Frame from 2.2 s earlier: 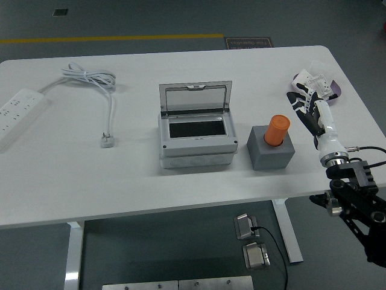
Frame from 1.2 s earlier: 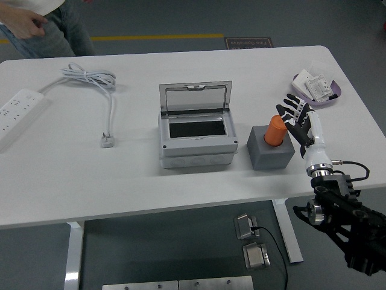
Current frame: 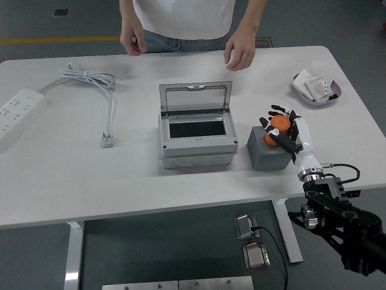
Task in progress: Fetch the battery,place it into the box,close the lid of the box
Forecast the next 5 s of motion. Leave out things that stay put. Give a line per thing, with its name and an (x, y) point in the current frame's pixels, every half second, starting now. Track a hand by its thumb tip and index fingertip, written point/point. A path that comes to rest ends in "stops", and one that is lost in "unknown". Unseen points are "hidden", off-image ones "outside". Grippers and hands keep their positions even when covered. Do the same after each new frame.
orange cylindrical battery: (276, 132) (276, 132) (276, 131) (276, 124) (274, 113) (258, 97) (225, 103) (203, 109) (196, 111) (199, 114) (199, 123)
black and white robot hand: (261, 118)/(271, 106) (262, 122)/(270, 108) (265, 120)/(267, 109) (267, 115)/(266, 104) (265, 106)/(262, 93) (246, 92)/(242, 77) (208, 102)/(201, 88) (188, 116)/(182, 98) (182, 119)/(174, 103) (185, 122)/(177, 107) (182, 128)/(179, 110)
human hand on the left: (144, 51)/(139, 54) (176, 70)/(176, 81) (183, 84)/(184, 102) (184, 86)/(184, 106) stops
human hand on the right: (226, 63)/(227, 68) (202, 76)/(206, 88) (198, 82)/(203, 101) (198, 82)/(203, 105) (199, 81)/(203, 105) stops

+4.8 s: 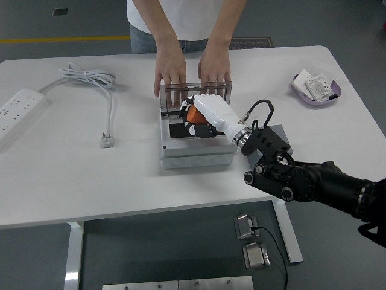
orange cylindrical battery: (201, 117) (195, 132) (197, 129) (187, 131) (183, 132) (200, 130) (194, 133) (182, 135) stops
transparent hinged box lid: (195, 98) (195, 98) (195, 98) (195, 98) (195, 98) (195, 98) (196, 99) (196, 99) (196, 99) (196, 104) (197, 121)
black and white robot hand: (186, 125)/(180, 111) (175, 134)/(179, 109) (173, 135)/(182, 110) (175, 125)/(184, 101) (179, 118)/(189, 95) (182, 106)/(193, 83) (186, 85)/(198, 62) (193, 69)/(206, 50) (200, 83)/(213, 68) (192, 100)/(203, 83) (185, 120)/(195, 100)
human hand on the left: (185, 86)/(184, 106) (185, 86)/(184, 106) (185, 86)/(185, 106) (185, 86)/(185, 106) (157, 95)/(162, 110) (147, 104)/(152, 118) (144, 100)/(147, 108) (180, 76)/(180, 87) (183, 82)/(183, 100) (183, 85)/(183, 106) (184, 84)/(183, 105)

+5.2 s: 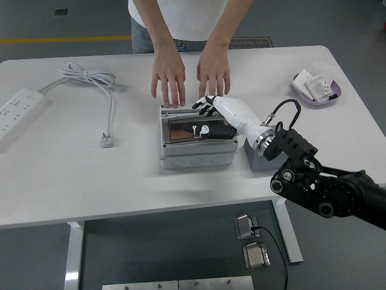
black and white robot hand: (182, 127)/(192, 108) (197, 119)/(207, 99) (225, 110)/(234, 93) (260, 109)/(253, 96) (285, 94)/(256, 89) (323, 49)/(280, 46) (338, 55)/(286, 50) (322, 69)/(272, 65) (321, 72)/(273, 69) (340, 59)/(296, 55) (354, 27)/(323, 24)
human hand on the left: (184, 83)/(183, 105) (127, 38)/(121, 47) (24, 5)/(19, 12) outside outside outside outside outside outside outside outside
human hand on the right: (198, 80)/(201, 100) (167, 72)/(170, 89) (53, 32)/(46, 34) outside outside outside outside outside outside outside outside

